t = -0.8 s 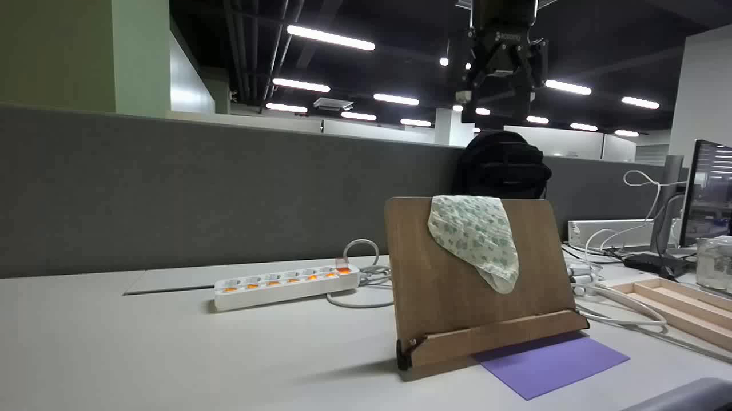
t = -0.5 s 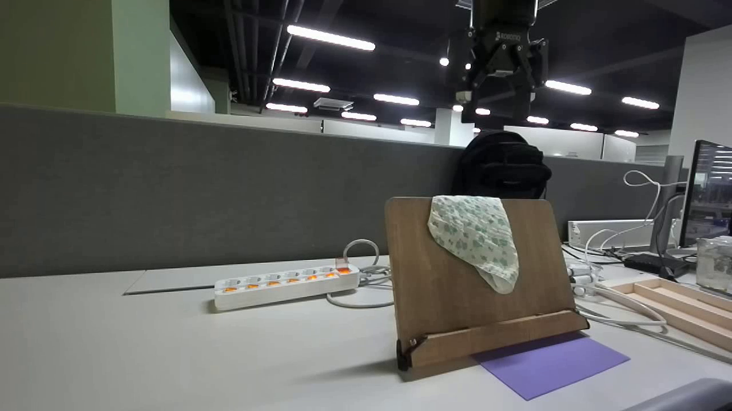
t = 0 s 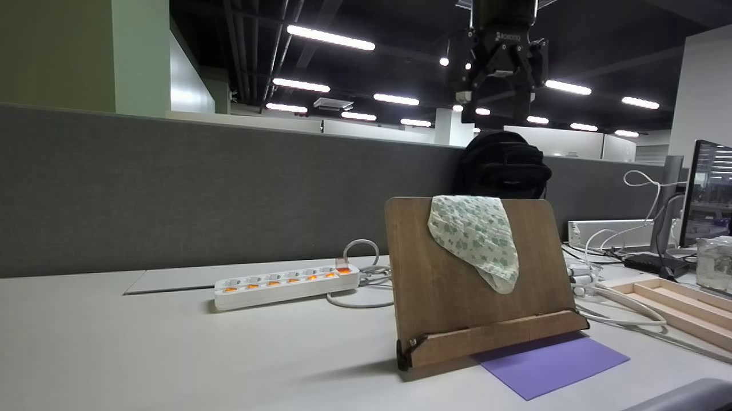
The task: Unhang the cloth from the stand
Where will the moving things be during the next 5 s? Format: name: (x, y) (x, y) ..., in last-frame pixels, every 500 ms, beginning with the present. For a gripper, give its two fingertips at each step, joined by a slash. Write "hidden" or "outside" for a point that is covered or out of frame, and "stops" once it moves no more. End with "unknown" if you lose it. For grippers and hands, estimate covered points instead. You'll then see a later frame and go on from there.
green patterned white cloth: (476, 235) (476, 235) (476, 235) (476, 235) (476, 235) (476, 235) (471, 235) (465, 234) (445, 228) (382, 224) (311, 249)
black robot gripper: (468, 121)/(520, 120) (494, 139)/(546, 139) (510, 164)/(558, 170) (519, 185)/(557, 189) (518, 193)/(554, 195) (508, 211)/(537, 210) (484, 219)/(509, 216) (475, 218)/(488, 216) (453, 210)/(459, 207) (392, 197)/(397, 195) (326, 216)/(330, 213)

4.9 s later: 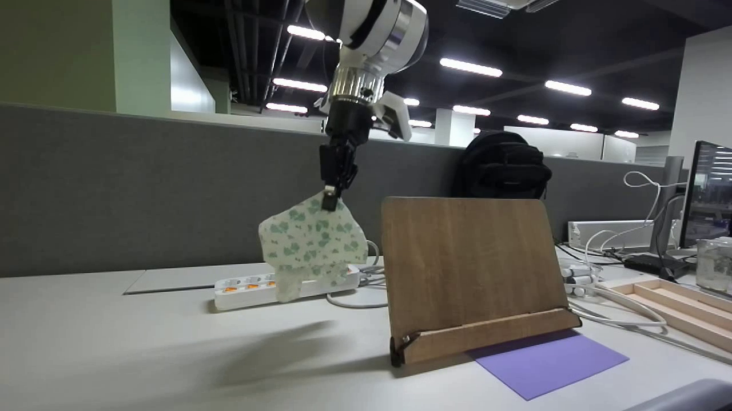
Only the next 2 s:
green patterned white cloth: (312, 243) (301, 289) (290, 329) (281, 345) (281, 345)
black robot gripper: (328, 210)/(332, 207) (313, 257)/(316, 253) (300, 291)/(304, 286) (301, 284)/(310, 276) (312, 267)/(326, 259)

